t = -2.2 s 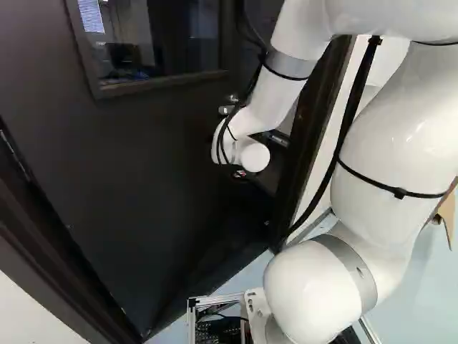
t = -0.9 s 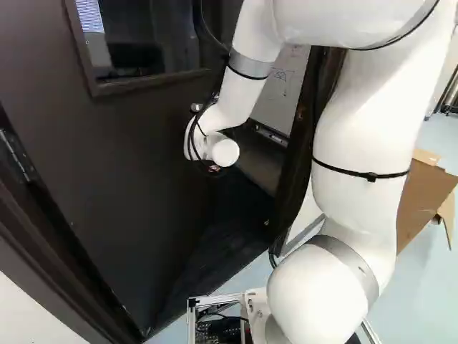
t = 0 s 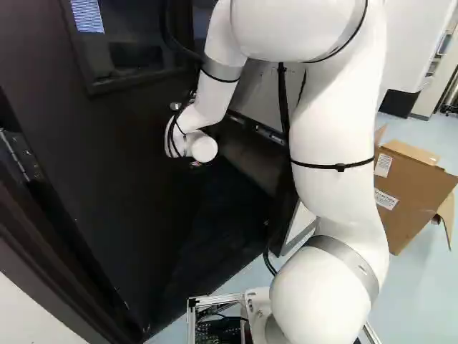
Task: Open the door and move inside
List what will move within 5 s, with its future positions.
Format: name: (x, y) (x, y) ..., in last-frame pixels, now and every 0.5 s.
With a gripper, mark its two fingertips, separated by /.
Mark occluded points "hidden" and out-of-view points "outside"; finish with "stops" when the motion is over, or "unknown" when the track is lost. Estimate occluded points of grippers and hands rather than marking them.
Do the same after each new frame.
dark brown door with window: (112, 132) (106, 132) (99, 133) (92, 134) (85, 135) (78, 136) (70, 137) (65, 138) stops
robot's right gripper: (170, 128)/(198, 128) (159, 127)/(187, 127) (147, 127)/(175, 126) (134, 128)/(163, 125) (121, 129)/(151, 125) (106, 132)/(137, 126) (93, 134)/(126, 128) (107, 132)/(139, 128) (121, 132)/(152, 129) (131, 133)/(162, 130) (142, 134)/(173, 132)

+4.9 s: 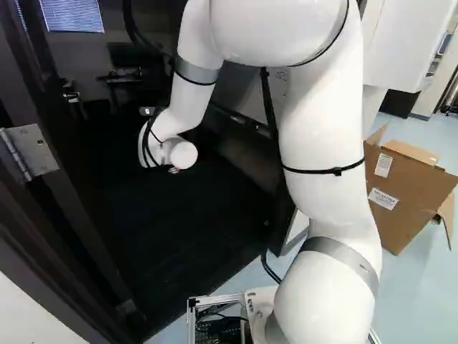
robot's right gripper: (140, 134)/(171, 131) (150, 136)/(181, 133) (159, 138)/(189, 134) (168, 139)/(198, 135) (180, 140)/(210, 136) (192, 141)/(222, 138) (204, 141)/(234, 139) (216, 140)/(246, 140) (228, 139)/(258, 140) (239, 139)/(269, 141) (242, 139)/(272, 139)

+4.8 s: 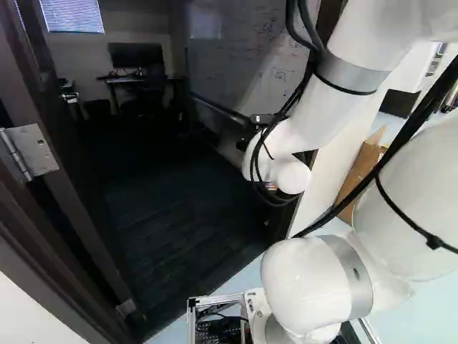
dark brown door with window: (62, 138) (62, 138) (67, 137) (84, 133) (110, 128) (135, 123) (136, 124) (138, 125) (123, 132) (108, 139) (106, 147)

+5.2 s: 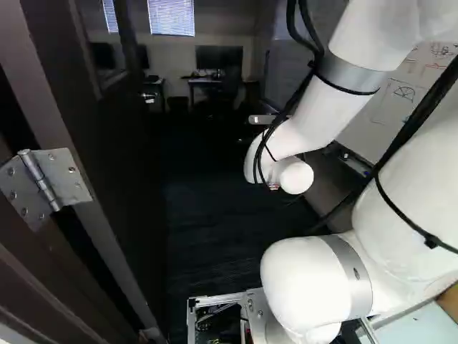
dark brown door with window: (107, 150) (111, 158) (100, 166) (89, 174) (79, 183) (70, 193) (61, 202) (45, 223) (24, 257) (6, 297) (0, 326)

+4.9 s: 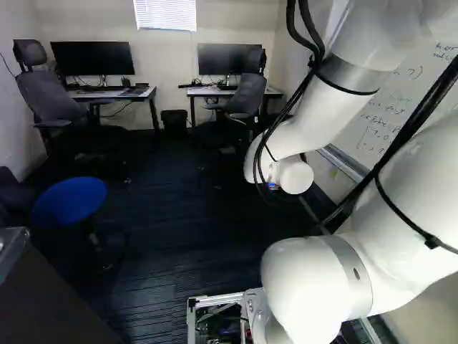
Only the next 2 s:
robot's right gripper: (240, 139)/(270, 139) (240, 139)/(270, 139) (240, 140)/(270, 140) (238, 149)/(269, 148) (237, 156)/(268, 154)

